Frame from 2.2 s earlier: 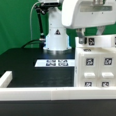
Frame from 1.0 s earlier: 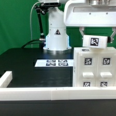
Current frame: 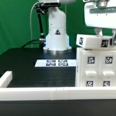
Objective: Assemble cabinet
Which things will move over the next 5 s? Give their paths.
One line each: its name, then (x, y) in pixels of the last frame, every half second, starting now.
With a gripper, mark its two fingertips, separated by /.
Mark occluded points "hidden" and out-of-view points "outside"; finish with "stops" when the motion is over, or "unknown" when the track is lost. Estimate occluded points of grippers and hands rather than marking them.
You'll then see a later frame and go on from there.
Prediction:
gripper: (102, 42)/(113, 45) (105, 42)/(114, 45) (104, 36)/(115, 38) (102, 36)/outside (96, 35)/outside (95, 35)/outside (98, 34)/outside (100, 35)/(113, 33) (101, 39)/(100, 37) (98, 40)/(91, 37) (87, 43)/(85, 40)

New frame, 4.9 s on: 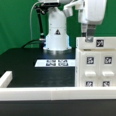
white cabinet top: (99, 43) (99, 43) (98, 43) (99, 43) (101, 43) (101, 43) (100, 43) (99, 43) (99, 43) (99, 43) (96, 44)
gripper: (88, 42)/(84, 39) (87, 45)/(87, 42) (86, 44)/(87, 42) (85, 43)/(94, 41) (86, 42)/(102, 41) (88, 41)/(106, 41) (93, 42)/(112, 42) (98, 41)/(115, 42) (102, 41)/(115, 43) (107, 42)/(112, 45) (111, 42)/(113, 44)

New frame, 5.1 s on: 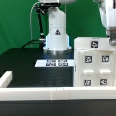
gripper: (111, 41)/(113, 45) (109, 36)/(115, 38) (106, 37)/outside (102, 35)/outside (99, 36)/outside (98, 37)/outside (97, 38)/(114, 34) (99, 39)/(110, 36) (100, 41)/(103, 38) (100, 44)/(102, 40) (99, 44)/(101, 41)

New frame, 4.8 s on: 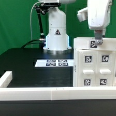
white cabinet top: (95, 44) (96, 44) (97, 44) (98, 44) (98, 44) (98, 44) (98, 44) (99, 44) (99, 45) (98, 45) (98, 45)
white cabinet body with doors: (96, 68) (96, 68) (96, 68) (97, 68) (97, 68) (98, 68) (98, 68) (98, 69) (98, 69) (97, 69) (97, 69)
gripper: (99, 44)/(101, 41) (98, 44)/(102, 41) (94, 44)/(105, 42) (91, 44)/(107, 43) (89, 44)/(108, 43) (88, 43)/(108, 43) (87, 44)/(105, 44) (88, 43)/(102, 44) (91, 43)/(97, 44) (94, 43)/(93, 44) (95, 42)/(93, 45)

